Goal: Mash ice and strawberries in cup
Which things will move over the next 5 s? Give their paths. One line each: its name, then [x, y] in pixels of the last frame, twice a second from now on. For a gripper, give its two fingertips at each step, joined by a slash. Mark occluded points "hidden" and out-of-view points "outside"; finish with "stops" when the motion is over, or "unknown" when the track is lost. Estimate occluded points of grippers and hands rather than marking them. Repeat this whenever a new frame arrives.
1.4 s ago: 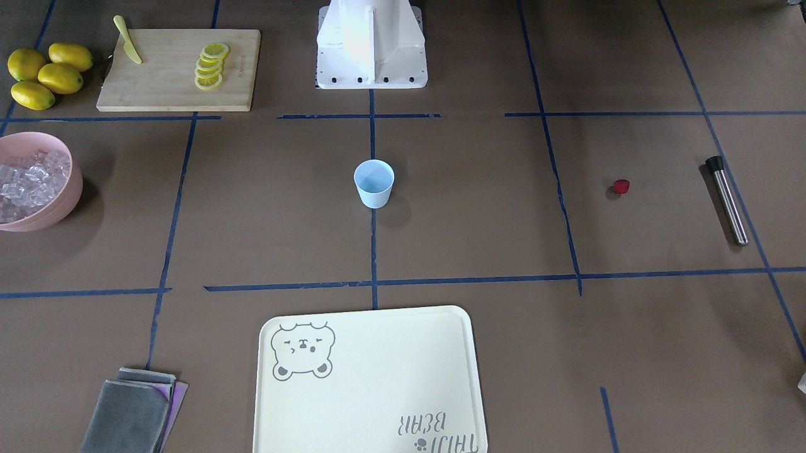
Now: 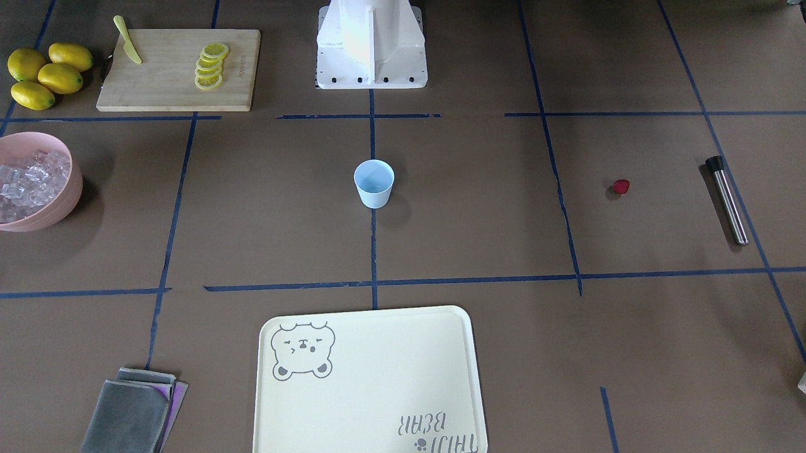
first clear ice cube: [47, 174] [47, 174] [47, 174] [47, 174] [47, 174] [54, 172] [84, 164] [113, 156] [157, 152] [260, 161] [363, 171]
robot's right gripper: outside outside [38, 173]/outside [50, 177]/[15, 167] [52, 179]/[19, 169] [53, 178]/[24, 169] [48, 175]/[37, 172] [66, 154]/[54, 152] [182, 149]/[172, 148] [327, 160]/[316, 158] [371, 173]/[359, 170]

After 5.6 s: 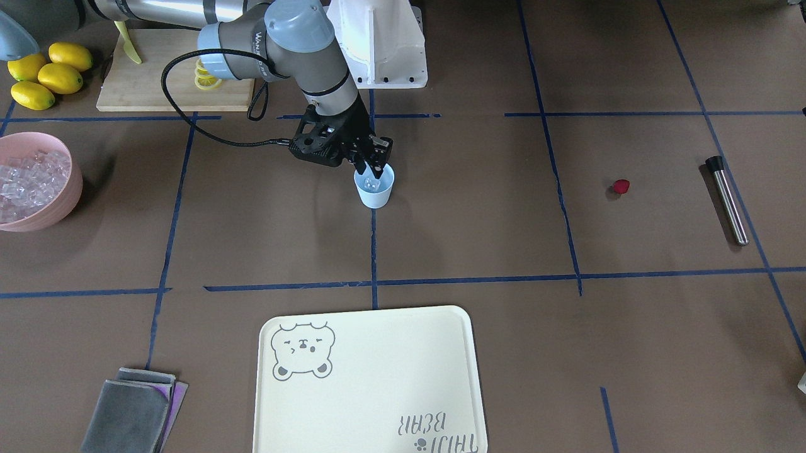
second clear ice cube: [30, 184] [30, 184] [30, 184] [30, 184] [30, 184] [30, 184] [30, 184] [56, 185] [85, 186] [127, 186] [296, 169]
robot's right gripper: [379, 173]/[365, 169] [361, 177]/[329, 167] [189, 196]/[154, 186] [25, 169]/outside [10, 171]/outside [37, 178]/outside [39, 184]/outside [33, 190]/[11, 191] [37, 189]/[22, 191] [143, 188]/[129, 188] [305, 169]/[293, 169]

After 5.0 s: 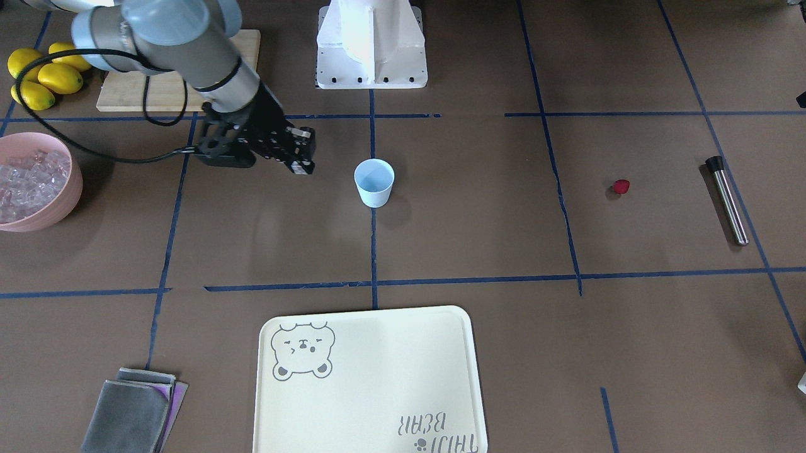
second clear ice cube: [300, 169] [348, 169] [368, 173] [370, 180] [372, 186] stops
robot's right gripper: [308, 169]/[295, 169] [370, 170]/[358, 169] [381, 171]/[369, 170] [396, 173]/[359, 170] [298, 176]/[257, 170] [121, 168]/[79, 162] [49, 162]/[4, 156] [30, 176]/outside [28, 178]/outside [26, 177]/outside [25, 177]/outside

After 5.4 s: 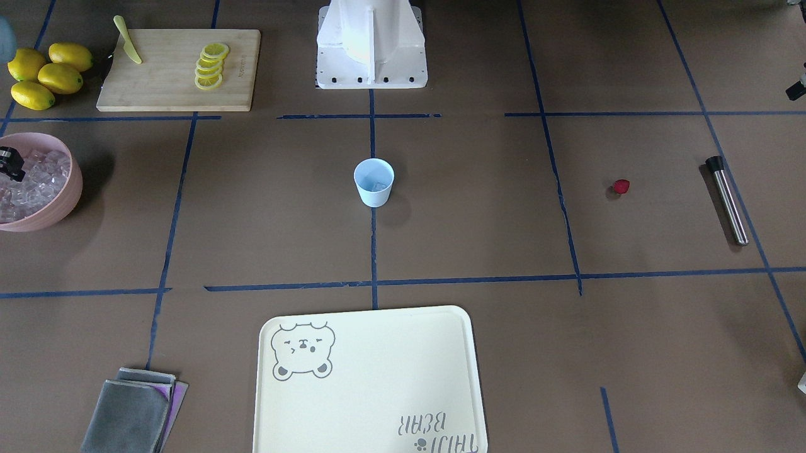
third clear ice cube: [18, 176] [35, 178] [52, 180] [170, 174] [314, 167] [348, 174] [367, 182] [374, 185] stops
robot's left gripper: outside/[791, 101] outside/[791, 101] outside/[791, 100] outside/[791, 99] outside/[790, 97] outside/[790, 97] outside/[790, 98] [802, 115]/[763, 104] [727, 133]/[687, 124] [662, 156]/[620, 152] [649, 182]/[608, 177]
robot's right gripper: [25, 176]/[0, 172] [26, 173]/[14, 171] [51, 177]/[38, 177] [176, 178]/[165, 177] [322, 167]/[311, 165] [377, 168]/[366, 166] [386, 171]/[358, 167] [300, 183]/[261, 173] [81, 203]/[37, 197] outside outside

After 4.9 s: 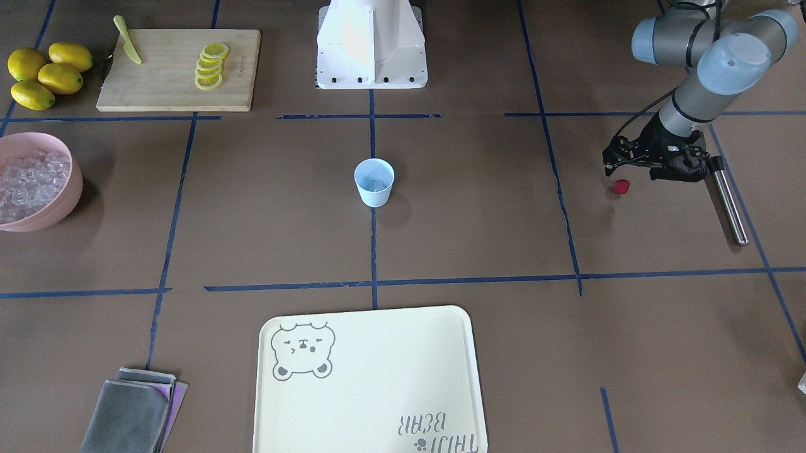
red strawberry: [620, 187] [620, 187] [620, 187] [619, 187] [613, 187] [589, 182] [512, 169] [435, 155] [374, 146] [372, 159] [370, 168]
robot's left gripper: [650, 177]/[609, 173] [648, 186]/[608, 182] [638, 188]/[599, 184] [637, 190]/[598, 186] [625, 191]/[604, 189] [600, 191]/[587, 189] [476, 167]/[463, 165] [386, 138]/[372, 135] [377, 152]/[364, 149] [378, 166]/[364, 164] [382, 170]/[366, 168]

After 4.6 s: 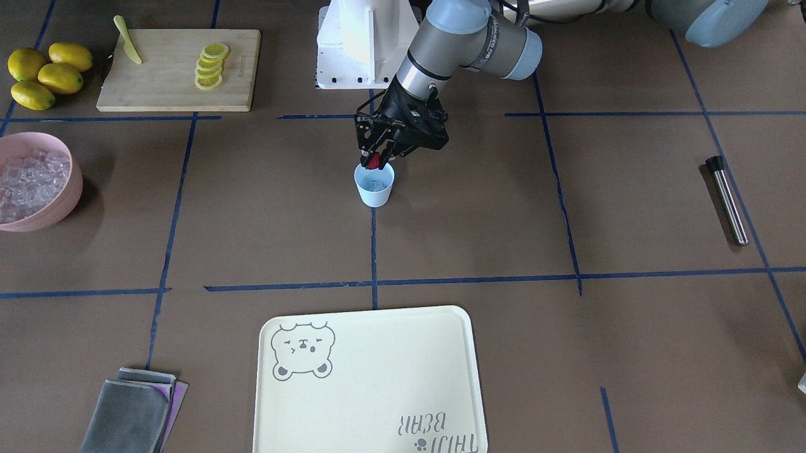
red strawberry: [371, 161] [370, 170] [368, 178] stops
robot's left gripper: [378, 168]/[364, 166] [386, 171]/[364, 167] [411, 173]/[369, 167] [522, 198]/[479, 195] [667, 214]/[621, 211] [767, 232]/[722, 230] [778, 243]/[734, 243] [776, 239]/[734, 241] [765, 235]/[724, 235] [756, 234]/[723, 234] [741, 234]/[729, 234]

